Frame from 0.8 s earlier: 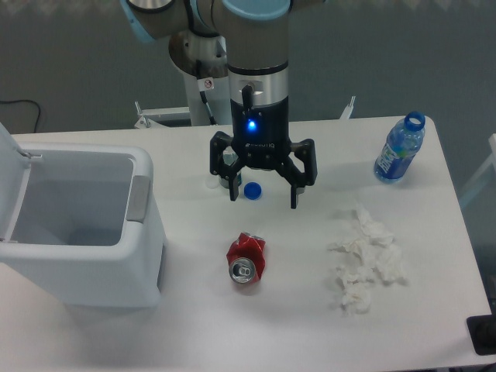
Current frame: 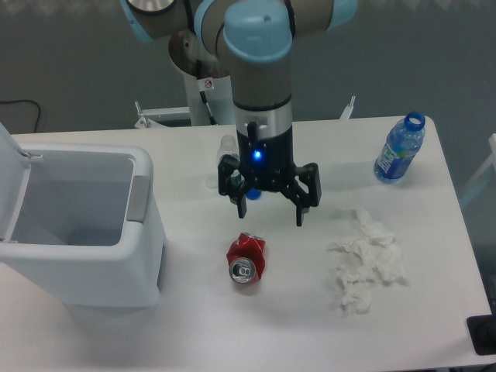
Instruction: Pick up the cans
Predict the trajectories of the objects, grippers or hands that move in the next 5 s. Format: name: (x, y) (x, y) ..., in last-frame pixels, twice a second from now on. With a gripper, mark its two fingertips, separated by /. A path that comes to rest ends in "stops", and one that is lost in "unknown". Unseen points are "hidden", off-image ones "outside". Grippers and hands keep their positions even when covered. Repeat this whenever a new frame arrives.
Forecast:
gripper: (299, 222)/(247, 215) (286, 238)/(237, 228) (265, 255)/(223, 239) (261, 262)/(223, 245) (265, 272)/(227, 254) (264, 274)/(227, 256) (264, 275)/(226, 257) (264, 278)/(227, 260) (263, 278)/(226, 259) (261, 280)/(225, 261) (259, 280)/(227, 262)

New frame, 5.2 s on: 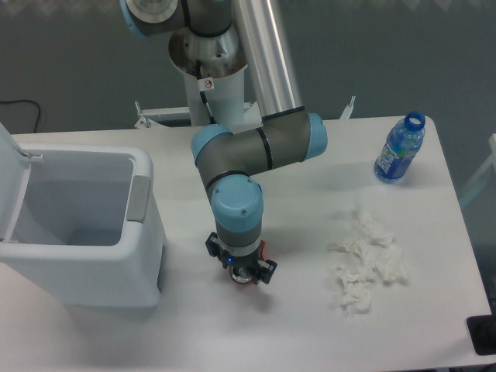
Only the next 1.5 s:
crushed red soda can: (246, 259) (249, 259) (263, 263) (288, 249)
gripper: (258, 279)/(228, 263) (256, 278)/(232, 266) (268, 286)/(243, 272) (298, 273)/(274, 256)

